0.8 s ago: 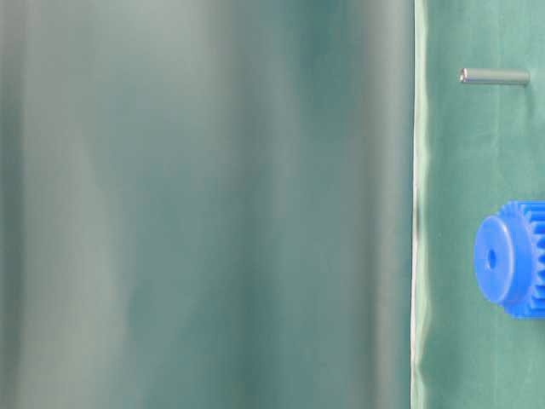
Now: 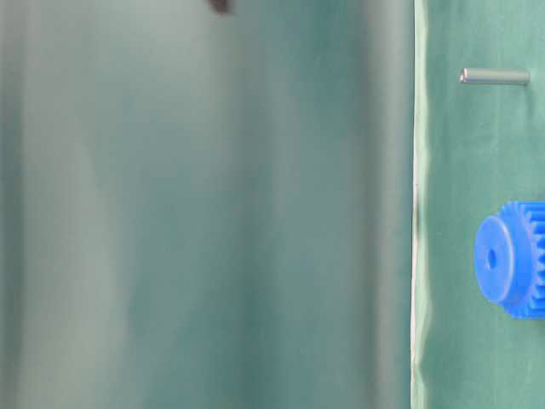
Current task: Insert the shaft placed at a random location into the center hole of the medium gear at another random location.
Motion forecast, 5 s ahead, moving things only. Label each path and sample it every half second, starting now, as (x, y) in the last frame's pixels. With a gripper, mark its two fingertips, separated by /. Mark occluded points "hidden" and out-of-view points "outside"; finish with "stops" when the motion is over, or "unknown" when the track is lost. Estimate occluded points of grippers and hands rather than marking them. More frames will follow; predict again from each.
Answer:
silver metal shaft: (495, 77) (495, 77) (495, 77) (495, 77) (475, 78) (424, 78) (417, 125) (419, 181) (422, 238) (426, 257) (430, 263)
black robot gripper: (225, 13)/(216, 7) (370, 54)/(351, 50) (466, 84)/(440, 80) (476, 91)/(457, 88) (448, 91)/(440, 89) (397, 92)/(390, 90) (389, 139)/(382, 137) (389, 195)/(383, 193) (390, 252)/(383, 249) (395, 273)/(388, 269) (399, 279)/(393, 274)

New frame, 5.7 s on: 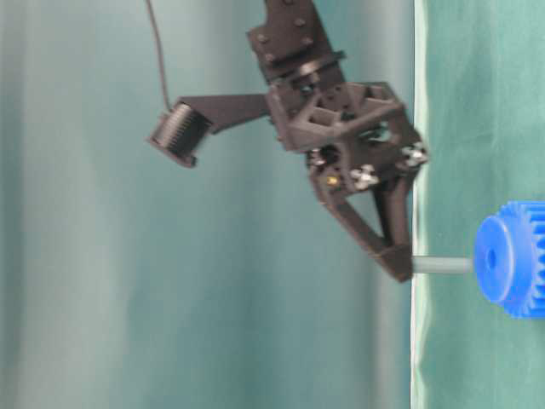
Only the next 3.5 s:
silver metal shaft: (434, 265) (441, 261) (473, 259) (506, 260) (513, 260) stops
black robot gripper: (404, 280)/(397, 276) (411, 277)/(404, 273) (442, 275)/(434, 271) (477, 279)/(467, 274) (473, 283)/(454, 272) (459, 289)/(429, 270) (431, 257)/(403, 240) (399, 214)/(377, 202)

